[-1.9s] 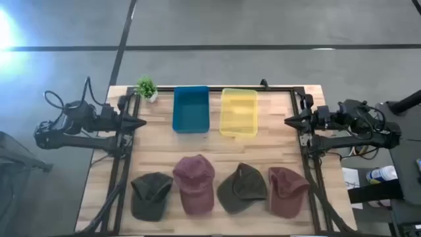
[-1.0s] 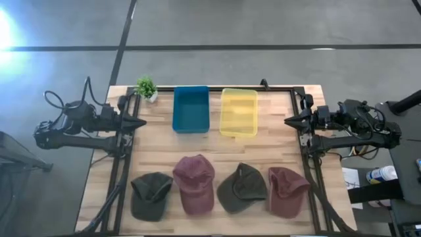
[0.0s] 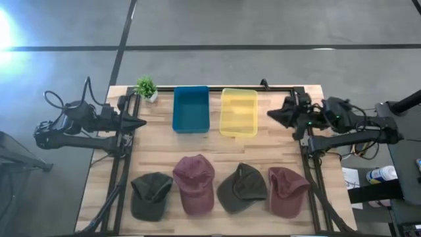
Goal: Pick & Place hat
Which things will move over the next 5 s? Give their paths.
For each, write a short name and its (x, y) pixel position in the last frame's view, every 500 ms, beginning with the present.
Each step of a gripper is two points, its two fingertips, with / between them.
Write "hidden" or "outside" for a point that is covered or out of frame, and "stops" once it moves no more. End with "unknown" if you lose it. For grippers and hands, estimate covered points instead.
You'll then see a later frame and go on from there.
dark gray cap: (242, 188) (242, 188) (242, 188) (242, 189) (242, 189) (243, 189) (238, 178) (239, 144) (240, 134) (241, 125) (241, 117)
robot's left gripper: (155, 125)/(155, 125) (155, 124)/(155, 124) (153, 121)/(153, 121) (155, 127)/(155, 127) (158, 131)/(158, 131) (163, 137)/(163, 137) (167, 138)/(167, 138) (176, 137)/(176, 137) (186, 134)/(186, 134) (187, 132)/(187, 132) (195, 131)/(195, 131)
robot's right gripper: (266, 117)/(266, 116) (244, 147)/(244, 147) (233, 165)/(235, 161) (232, 177)/(232, 170) (230, 184)/(228, 178) (229, 190)/(228, 187) (226, 174)/(226, 174) (232, 138)/(232, 138) (229, 119)/(229, 119) (229, 115)/(229, 115) (234, 120)/(233, 119)

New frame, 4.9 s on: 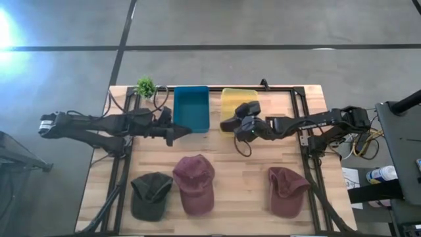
dark gray cap: (241, 117) (242, 118) (246, 118) (247, 118) (246, 117) (245, 116) (241, 113) (233, 111) (229, 110) stops
yellow plastic bin: (239, 113) (239, 113) (239, 113) (239, 113) (239, 113) (239, 113) (239, 113) (234, 112) (230, 111) stops
robot's left gripper: (193, 131)/(193, 131) (202, 129)/(202, 129) (212, 126)/(212, 126) (210, 127)/(210, 127) (197, 127)/(197, 127) stops
robot's right gripper: (234, 119)/(234, 117) (240, 127)/(240, 123) (251, 135)/(253, 128) (263, 131)/(269, 130) (253, 128)/(258, 131) (254, 120)/(258, 122) (253, 112)/(253, 112) (236, 108)/(237, 108) (230, 107)/(235, 106) (239, 110)/(245, 109) (233, 110)/(238, 107)

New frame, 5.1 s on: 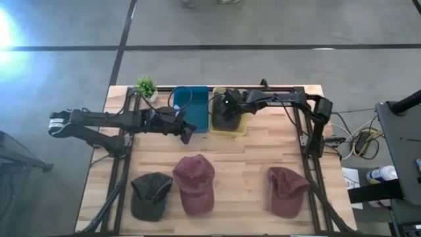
robot's left gripper: (197, 128)/(197, 128) (195, 133)/(195, 133) (172, 174)/(172, 174) (169, 184)/(170, 184) (167, 183)/(170, 186) (171, 185)/(175, 186) (168, 178)/(175, 182) (164, 184)/(172, 189) (161, 190)/(169, 195) (161, 188)/(168, 193) (166, 190)/(167, 190)
robot's right gripper: (234, 107)/(239, 104) (229, 130)/(232, 124) (224, 158)/(226, 152) (225, 159)/(227, 153) (230, 164)/(231, 158) (232, 166)/(232, 159) (237, 166)/(237, 159) (238, 165)/(239, 158) (239, 165)/(239, 159) (239, 165)/(240, 159) (240, 160)/(241, 153)

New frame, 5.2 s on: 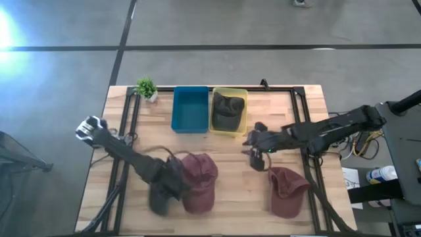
dark gray cap: (164, 190) (199, 148) (227, 110) (229, 98) (235, 102) (234, 106) (233, 108) (234, 107) (230, 107) stops
maroon cap: (198, 182) (203, 179) (207, 177) stops
robot's left gripper: (177, 182)/(177, 183) (214, 131)/(214, 132) (222, 98)/(222, 98) (225, 98)/(225, 98) (232, 104)/(232, 104) (226, 107)/(227, 108) (216, 102)/(218, 104) (227, 98)/(228, 101) (215, 93)/(218, 96) (206, 113)/(208, 117) (190, 178)/(192, 181)
robot's right gripper: (242, 151)/(243, 145) (249, 135)/(251, 130) (263, 119)/(265, 117) (255, 118)/(257, 116) (252, 119)/(254, 118) (252, 119)/(254, 118) (252, 119)/(254, 118) (252, 119)/(254, 118) (252, 120)/(255, 118) (251, 133)/(254, 131) (240, 154)/(242, 151)

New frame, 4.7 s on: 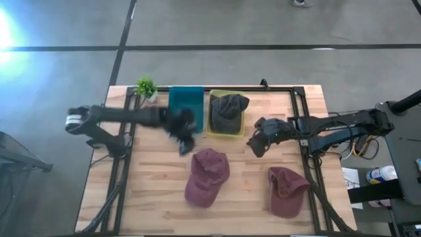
maroon cap: (207, 177) (207, 177) (207, 177) (207, 173) (207, 169) (208, 166) (206, 166) (209, 163) (211, 161) stops
robot's left gripper: (194, 143)/(195, 147) (193, 195)/(196, 195) (200, 217)/(204, 216) (196, 209)/(200, 208) (190, 191)/(194, 190) (189, 194)/(193, 194) (192, 187)/(196, 187) (194, 182)/(198, 181) (197, 170)/(200, 170) (206, 168)/(209, 168) (211, 169)/(211, 170)
robot's right gripper: (247, 144)/(249, 142) (235, 162)/(236, 158) (220, 167)/(222, 160) (223, 173)/(223, 166) (220, 176)/(220, 168) (221, 174)/(221, 166) (220, 171)/(221, 164) (221, 172)/(221, 165) (222, 172)/(222, 165) (222, 173)/(222, 166) (226, 174)/(226, 167)

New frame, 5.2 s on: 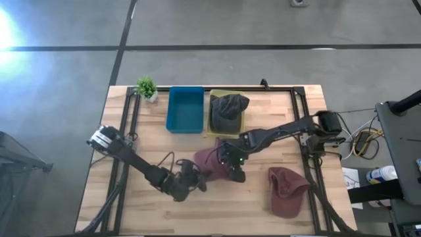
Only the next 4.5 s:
maroon cap: (214, 161) (207, 137) (207, 135) (205, 146) (202, 160) (199, 174) (194, 179) (189, 182) (187, 190) (188, 189)
robot's left gripper: (212, 171)/(213, 171) (190, 150)/(190, 150) (192, 142)/(192, 143) (188, 163)/(188, 163) (187, 165)/(187, 165) (183, 179)/(182, 179) (180, 181)/(179, 181) (172, 186)/(172, 186) (164, 208)/(164, 208) (165, 198)/(165, 199)
robot's right gripper: (228, 175)/(227, 168) (241, 134)/(244, 125) (246, 122)/(251, 118) (224, 135)/(227, 134) (220, 139)/(222, 135) (196, 175)/(196, 173) (191, 186)/(191, 184) (193, 181)/(193, 179) (198, 178)/(198, 175) (203, 157)/(204, 154)

